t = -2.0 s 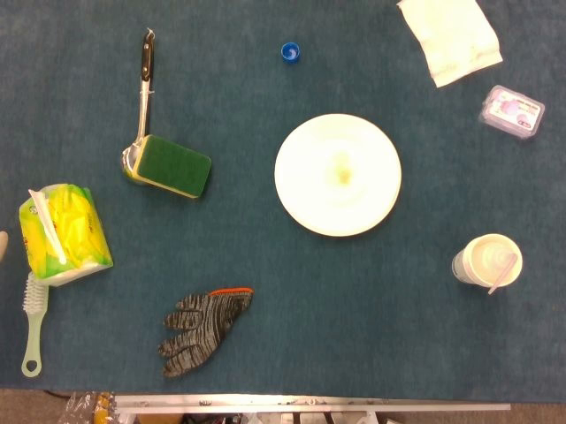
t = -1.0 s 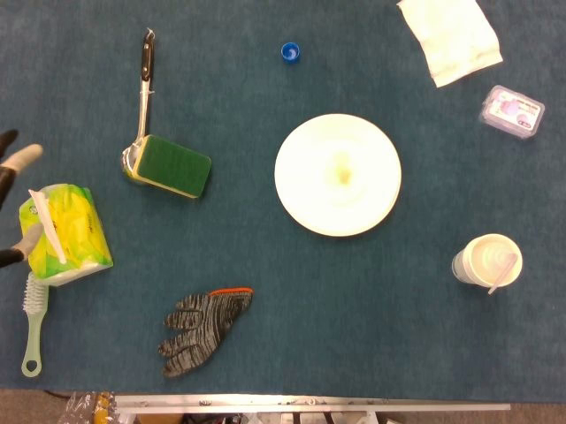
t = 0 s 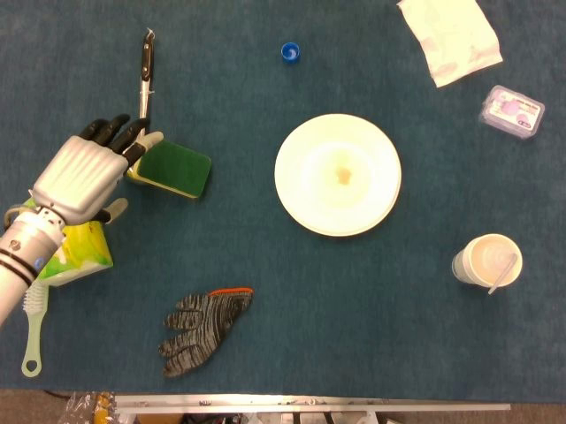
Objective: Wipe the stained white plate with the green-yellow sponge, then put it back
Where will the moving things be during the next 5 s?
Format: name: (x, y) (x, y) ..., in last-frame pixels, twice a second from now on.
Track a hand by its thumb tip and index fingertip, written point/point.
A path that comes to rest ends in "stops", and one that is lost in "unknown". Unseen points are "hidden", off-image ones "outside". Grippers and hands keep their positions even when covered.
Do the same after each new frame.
green-yellow sponge: (172, 167) (172, 167) (172, 167) (172, 167) (172, 168) (173, 169) (177, 171) (207, 181) (253, 187) (292, 184) (320, 181)
five-fingered robot hand: (125, 202)/(160, 135) (131, 196)/(167, 132) (145, 192)/(175, 133) (151, 187)/(175, 137) (152, 187)/(175, 140) (153, 187)/(175, 141) (156, 190)/(176, 144) (182, 199)/(203, 152) (227, 203)/(251, 157) (267, 198)/(294, 154) (296, 192)/(324, 151)

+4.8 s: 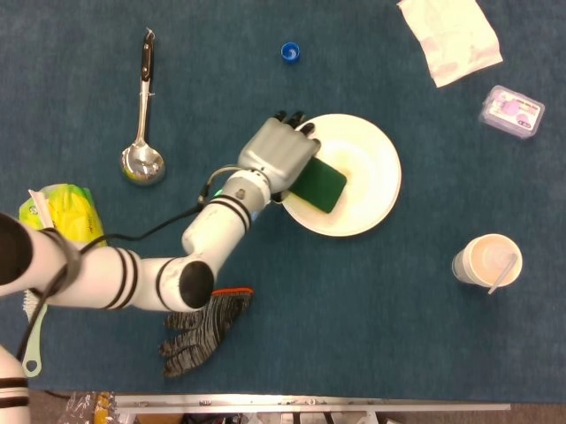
green-yellow sponge: (311, 181) (333, 180) (323, 167) (316, 158) (324, 165) (321, 167) (308, 150) (317, 153) (313, 159) (303, 157) (300, 158)
five-fingered robot hand: (287, 193)/(315, 151) (310, 190)/(339, 150) (299, 178)/(327, 138) (292, 169)/(320, 128) (299, 177)/(329, 135) (297, 178)/(328, 137) (284, 162)/(315, 118) (291, 166)/(321, 120) (289, 174)/(317, 128) (279, 173)/(307, 126) (276, 174)/(303, 126)

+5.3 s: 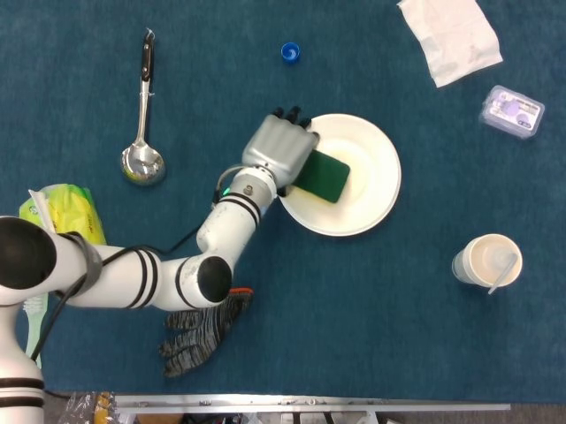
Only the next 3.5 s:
green-yellow sponge: (316, 173) (326, 172) (315, 164) (280, 146) (238, 134) (212, 137) stops
five-fingered robot hand: (291, 188)/(316, 141) (302, 187)/(326, 141) (292, 181)/(314, 133) (257, 167)/(279, 113) (219, 154)/(240, 92) (180, 152)/(201, 81) (131, 151)/(146, 77) (48, 181)/(46, 109)

